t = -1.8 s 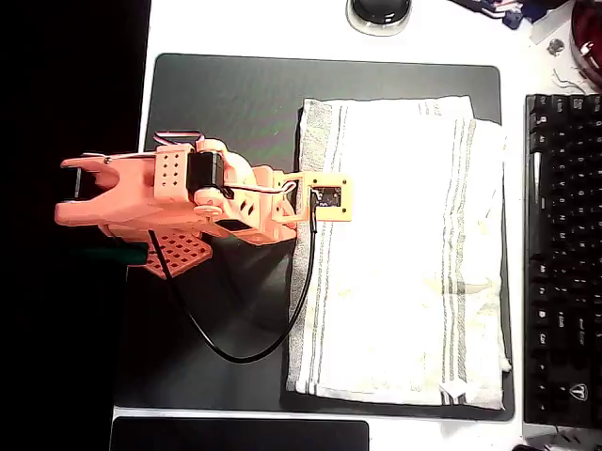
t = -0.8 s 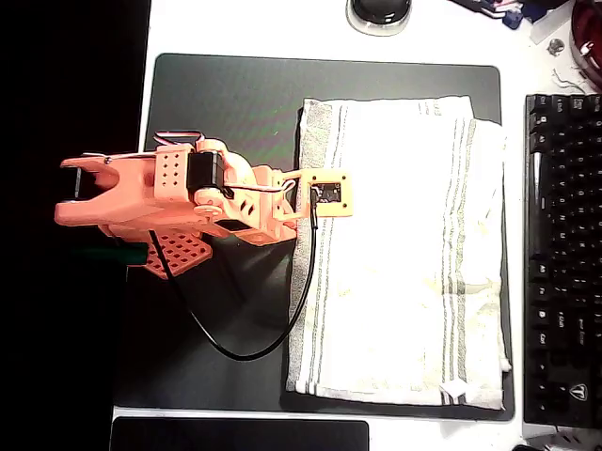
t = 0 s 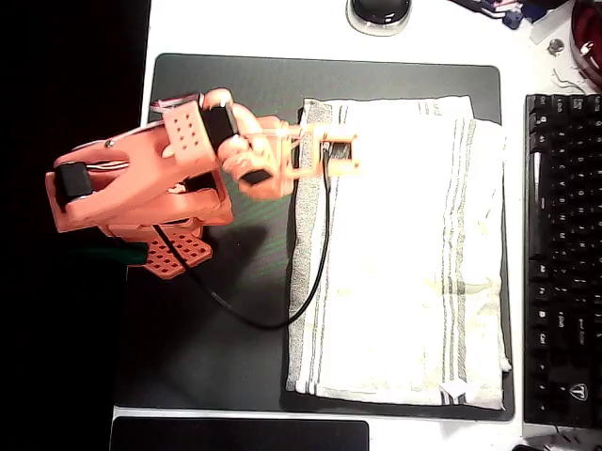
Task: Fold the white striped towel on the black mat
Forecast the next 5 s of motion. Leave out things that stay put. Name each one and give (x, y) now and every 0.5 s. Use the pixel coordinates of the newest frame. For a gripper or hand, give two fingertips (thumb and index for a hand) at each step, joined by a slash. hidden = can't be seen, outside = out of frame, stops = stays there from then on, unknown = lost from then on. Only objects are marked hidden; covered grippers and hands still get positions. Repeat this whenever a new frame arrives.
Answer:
orange robot gripper: (282, 184)/(283, 193) (300, 139)/(301, 147) (325, 101)/(327, 110) (353, 93)/(354, 102) (371, 103)/(372, 115) (379, 109)/(378, 144) (376, 107)/(373, 155) (378, 102)/(373, 147) (381, 99)/(376, 135) (381, 104)/(379, 119) (379, 101)/(378, 112)
human hand: outside (3, 391)/(23, 366) (19, 383)/(49, 348) (53, 382)/(87, 339) (83, 386)/(118, 343) (100, 390)/(137, 348) (94, 383)/(129, 341) (95, 381)/(131, 338) (98, 381)/(134, 339) (93, 386)/(129, 345) (77, 396)/(114, 354)

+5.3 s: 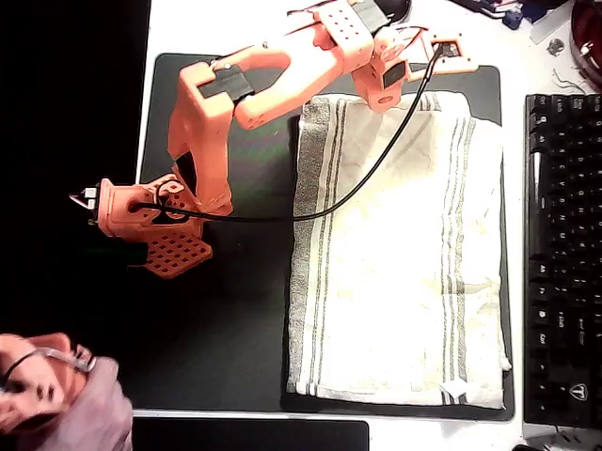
white striped towel: (399, 250) (399, 256) (403, 288) (403, 302) (403, 316) (402, 328) (401, 328) (400, 329) (400, 331) (396, 340) (386, 353)
orange robot gripper: (378, 99)/(378, 107) (376, 130)/(376, 138) (383, 215)/(381, 224) (368, 256)/(364, 264) (353, 298)/(348, 305) (335, 333)/(329, 340) (309, 347)/(302, 353) (294, 354)/(287, 360) (301, 359)/(294, 365) (300, 383)/(293, 389) (287, 393)/(279, 398)

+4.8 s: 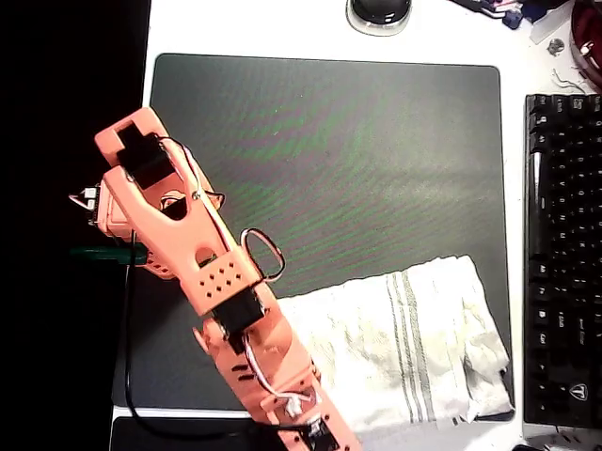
white striped towel: (388, 353) (383, 351) (383, 351) (384, 351) (384, 347) (383, 332) (382, 319) stops
orange robot gripper: (285, 406)/(277, 411) (290, 373)/(281, 379) (306, 310)/(300, 318) (304, 310)/(300, 320) (304, 304)/(301, 316) (309, 276)/(306, 287) (309, 248)/(307, 259) (292, 222)/(292, 231) (297, 225)/(297, 233) (297, 226)/(297, 235) (290, 225)/(290, 234)

